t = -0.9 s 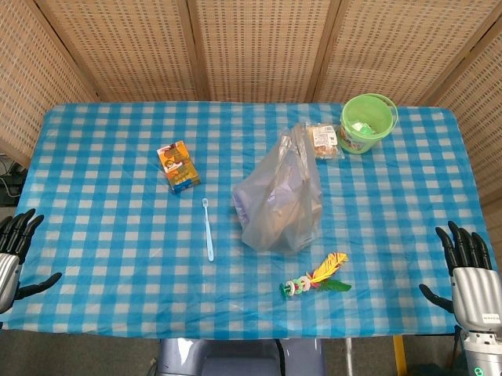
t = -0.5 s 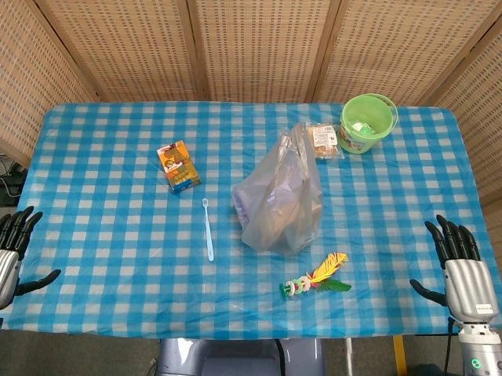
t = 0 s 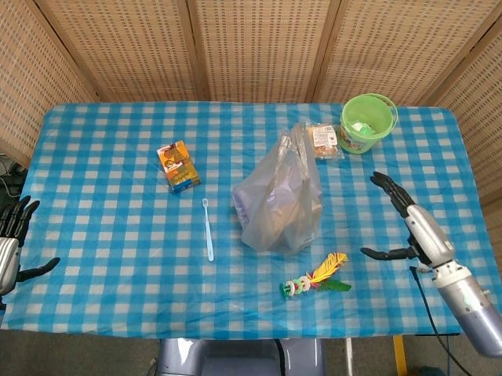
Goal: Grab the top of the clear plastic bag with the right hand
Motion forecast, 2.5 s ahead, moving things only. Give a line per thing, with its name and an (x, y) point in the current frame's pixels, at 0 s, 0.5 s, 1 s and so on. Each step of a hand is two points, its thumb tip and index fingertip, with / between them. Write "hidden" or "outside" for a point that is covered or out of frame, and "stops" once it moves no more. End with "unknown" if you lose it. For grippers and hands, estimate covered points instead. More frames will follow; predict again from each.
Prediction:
left hand: (59, 259)/(38, 202) (55, 254)/(33, 197) (51, 249)/(26, 192) (47, 246)/(20, 189) stops
right hand: (362, 250)/(371, 178) (313, 229)/(308, 167) (270, 214)/(258, 164) (235, 192)/(227, 164) (226, 176)/(239, 168) (236, 162)/(251, 164)

